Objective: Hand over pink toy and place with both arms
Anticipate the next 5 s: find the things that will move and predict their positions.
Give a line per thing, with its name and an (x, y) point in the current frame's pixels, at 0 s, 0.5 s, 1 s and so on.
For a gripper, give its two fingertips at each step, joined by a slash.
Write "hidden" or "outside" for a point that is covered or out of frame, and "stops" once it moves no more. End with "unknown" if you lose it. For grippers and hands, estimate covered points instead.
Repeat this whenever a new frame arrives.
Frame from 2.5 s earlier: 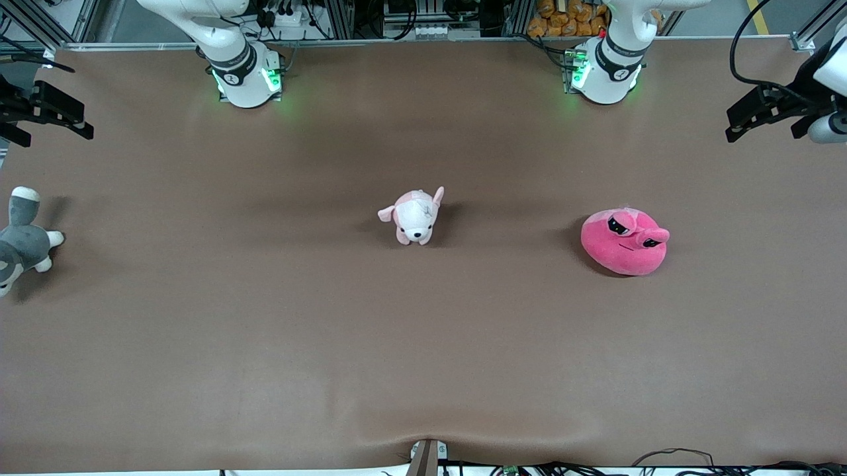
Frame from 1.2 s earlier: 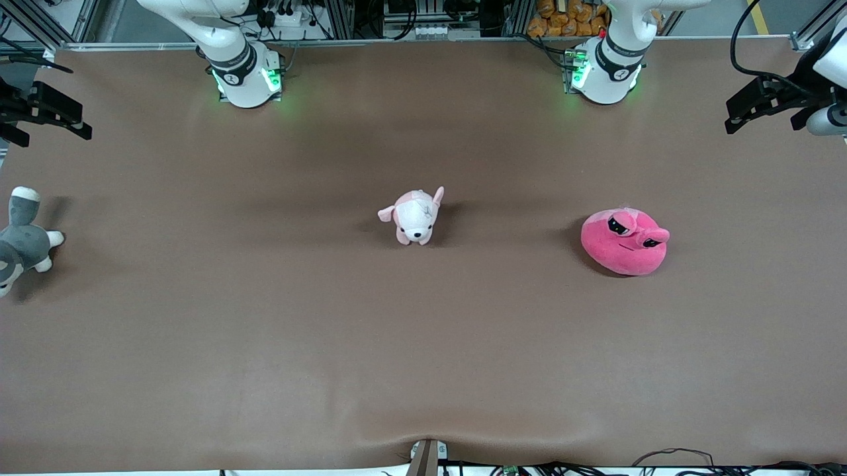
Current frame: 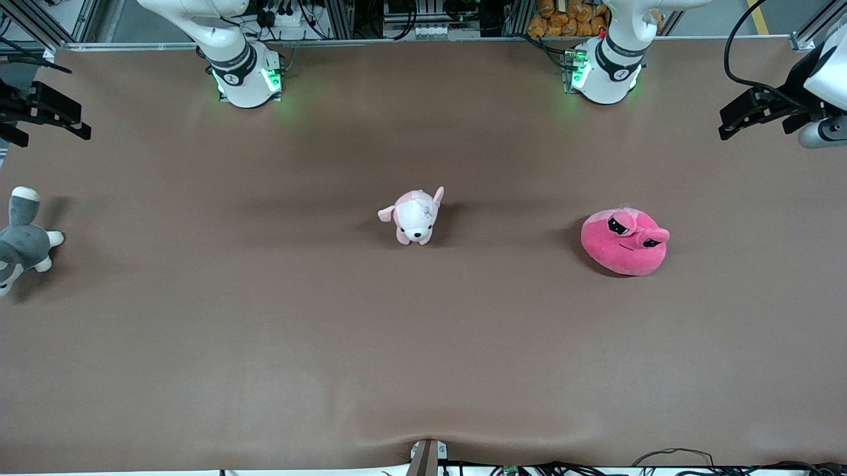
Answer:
robot's left gripper: (727, 137)/(786, 130) (726, 139)/(784, 130) (725, 143)/(782, 132) (729, 155)/(782, 139) (721, 174)/(765, 148) (709, 202)/(734, 164) (697, 215)/(710, 173) (685, 235)/(690, 194) (671, 242)/(673, 202) (670, 245)/(669, 206) (663, 248)/(661, 209)
robot's right gripper: (29, 141)/(87, 134) (28, 141)/(87, 134) (28, 141)/(87, 134) (28, 141)/(87, 134) (29, 141)/(87, 134) (29, 141)/(87, 134) (29, 141)/(87, 134) (29, 141)/(87, 134) (29, 141)/(87, 134) (29, 145)/(87, 138) (22, 165)/(81, 160)

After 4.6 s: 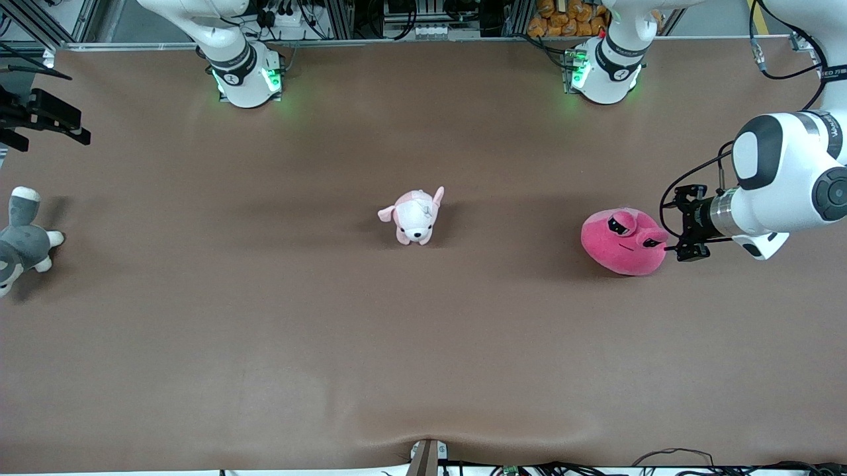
bright pink plush toy: (625, 242) (625, 242) (622, 244) (605, 243) (561, 231) (496, 215) (432, 199) (386, 190) (381, 199) (377, 207) (356, 216)
robot's left gripper: (669, 245)/(667, 206) (662, 248)/(660, 210) (649, 242)/(648, 228) (635, 231)/(636, 226) (586, 216)/(586, 210) (528, 186)/(527, 180) (445, 164)/(443, 158) (398, 174)/(395, 168) (390, 195)/(387, 189) (378, 183)/(375, 177) (377, 182)/(374, 176)
robot's right gripper: (29, 146)/(87, 139) (15, 171)/(76, 167) (7, 187)/(69, 184) (10, 188)/(73, 184) (65, 184)/(116, 187) (170, 161)/(195, 190) (248, 166)/(257, 209) (301, 135)/(306, 186) (341, 143)/(335, 195) (361, 167)/(355, 202) (343, 197)/(342, 200)

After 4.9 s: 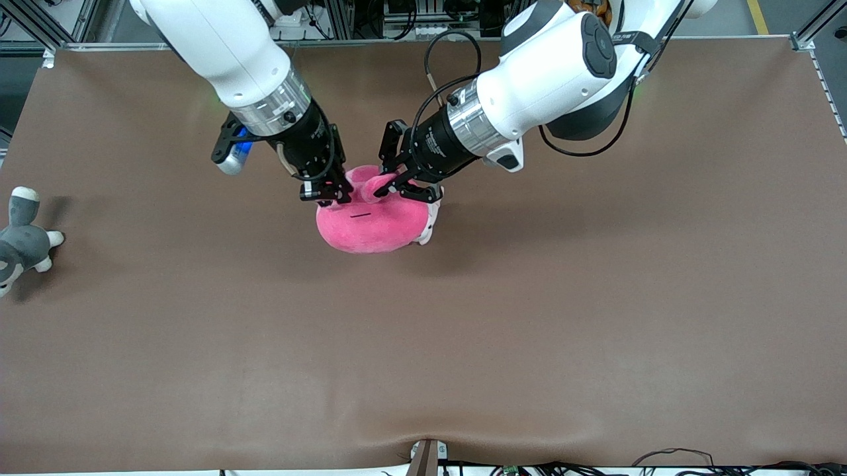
bright pink plush toy: (373, 213) (311, 225) (248, 237) (190, 254) (176, 279) stops
robot's left gripper: (377, 182)/(374, 176) (375, 181)/(372, 175) (391, 192)/(374, 158) (458, 209)/(432, 160) (515, 222)/(510, 174) (569, 219)/(584, 175) (640, 213)/(667, 174) (697, 198)/(733, 166) (727, 182)/(778, 160) (762, 164)/(822, 149) (732, 141)/(791, 130)
robot's right gripper: (348, 191)/(346, 201) (335, 201)/(335, 204) (253, 223)/(252, 226) (162, 243)/(162, 246) (148, 265)/(148, 268) (144, 246)/(145, 262) (90, 205)/(106, 246) (24, 169)/(78, 181) (19, 149)/(81, 142) stops

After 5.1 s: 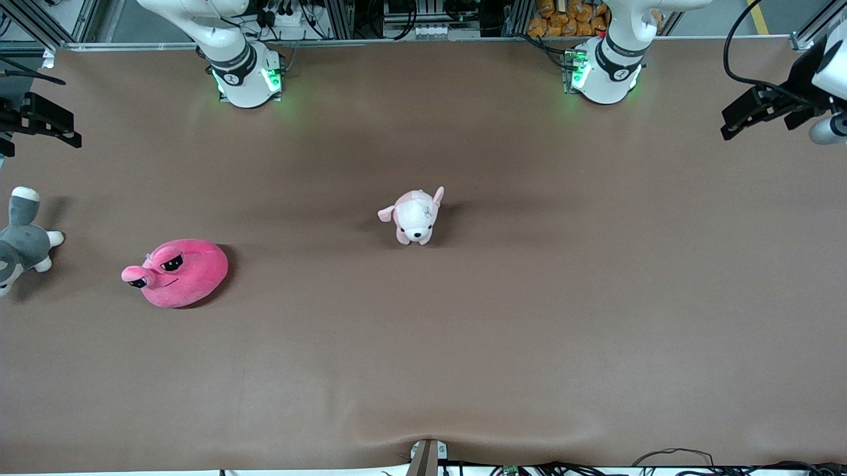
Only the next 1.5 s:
robot's left gripper: (730, 137)/(789, 126) (724, 121)/(782, 111) stops

